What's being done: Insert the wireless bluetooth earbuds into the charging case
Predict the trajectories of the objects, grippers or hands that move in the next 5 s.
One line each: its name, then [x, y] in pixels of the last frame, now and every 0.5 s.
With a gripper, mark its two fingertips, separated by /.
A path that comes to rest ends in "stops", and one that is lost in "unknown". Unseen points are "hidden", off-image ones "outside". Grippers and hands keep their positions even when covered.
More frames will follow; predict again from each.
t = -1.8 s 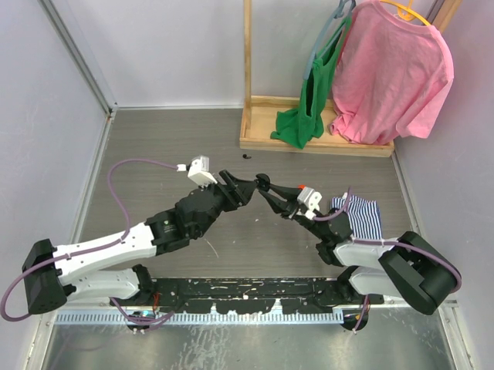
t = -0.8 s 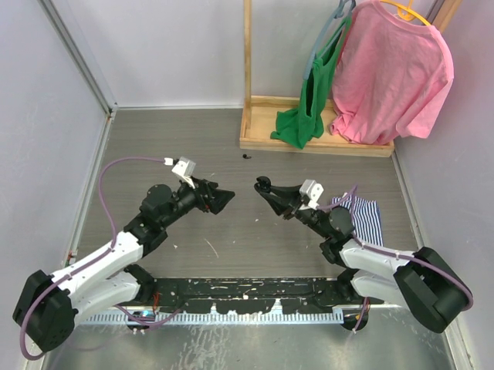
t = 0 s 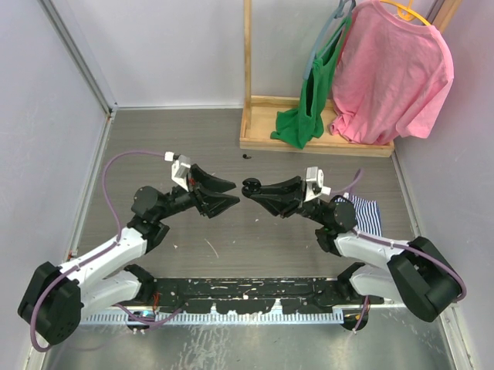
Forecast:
black charging case: [251, 187] [248, 186] [246, 186] [244, 187] [242, 189] [238, 194] [233, 186] [227, 177] [220, 170] stops
robot's left gripper: [235, 185]/[239, 197] [239, 188]/[240, 197] [242, 192]/[243, 198] [243, 193]/[244, 199] [242, 194]/[243, 199] [235, 200]/[236, 205] [230, 198]/[232, 203] [227, 185]/[230, 189] [217, 175]/[220, 178] [213, 174]/[216, 178] [213, 175]/[216, 179]
robot's right gripper: [252, 194]/[254, 187] [249, 193]/[250, 187] [247, 194]/[248, 188] [245, 195]/[246, 189] [244, 196]/[244, 190] [243, 204]/[243, 192] [244, 203]/[247, 185] [249, 174]/[259, 164] [245, 162]/[254, 155] [241, 157]/[248, 152] [242, 157]/[246, 155]

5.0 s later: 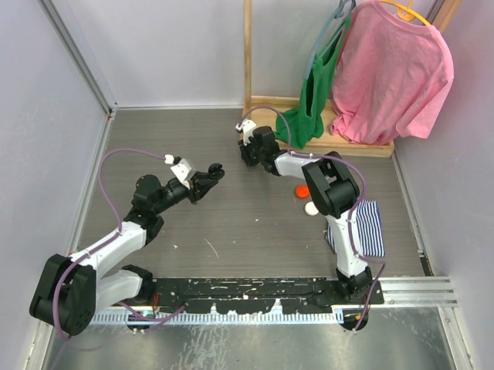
black charging case: [216, 171] [216, 173] [219, 182] [222, 191] stops
robot's left gripper: [213, 175]/[216, 179] [213, 176]/[216, 180] [214, 184]/[217, 188] [221, 198]/[224, 202] stops
robot's right gripper: [243, 157]/[246, 155] [251, 169]/[255, 168] [258, 192]/[261, 190] [266, 218]/[270, 216] [269, 224]/[276, 220] [270, 223]/[276, 218] [268, 223]/[272, 219] [269, 223]/[272, 220] [263, 205]/[266, 203] [255, 195]/[259, 193] [241, 191]/[243, 187]

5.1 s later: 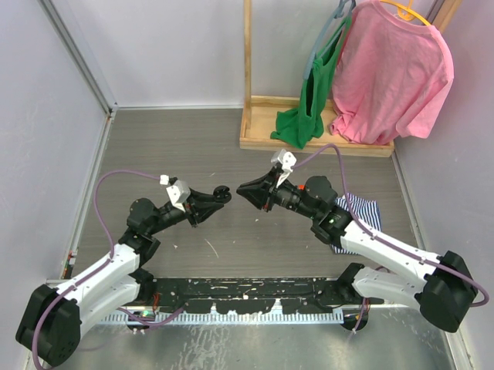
black charging case: [222, 194] [222, 195] [221, 195] [221, 195] [221, 195] [221, 195] [222, 196] [222, 198] [223, 200] [225, 201] [239, 203]
robot's left gripper: [220, 198]/[222, 202] [220, 198]/[223, 203] [220, 199]/[222, 204] [220, 200]/[222, 204] [220, 199]/[222, 204] [220, 199]/[222, 204] [221, 201]/[223, 206] [221, 201]/[223, 206] [221, 201]/[223, 206] [221, 202]/[223, 207] [230, 198]/[233, 201]
robot's right gripper: [238, 190]/[240, 186] [226, 194]/[228, 191] [224, 194]/[226, 191] [223, 195]/[224, 192] [222, 197]/[225, 191] [227, 198]/[233, 187] [221, 194]/[230, 178] [219, 204]/[226, 191] [218, 207]/[223, 193] [221, 203]/[225, 188] [244, 198]/[258, 182]

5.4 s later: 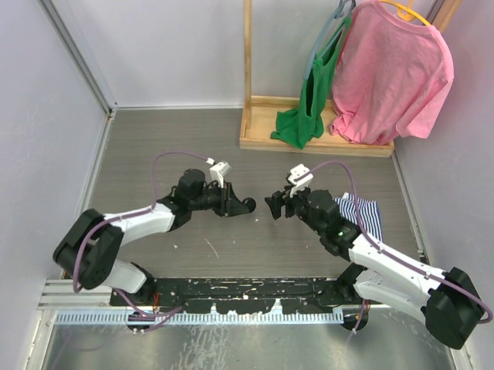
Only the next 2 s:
black charging case: [249, 205] [275, 206] [285, 204] stops
robot's left gripper: [245, 209]/[248, 210] [273, 212]/[276, 212] [282, 207]/[293, 206] [248, 202]/[268, 200] [178, 192]/[200, 183]
robot's right gripper: [266, 198]/[285, 187] [285, 194]/[306, 187] [288, 190]/[310, 184] [291, 191]/[315, 186] [301, 187]/[329, 185]

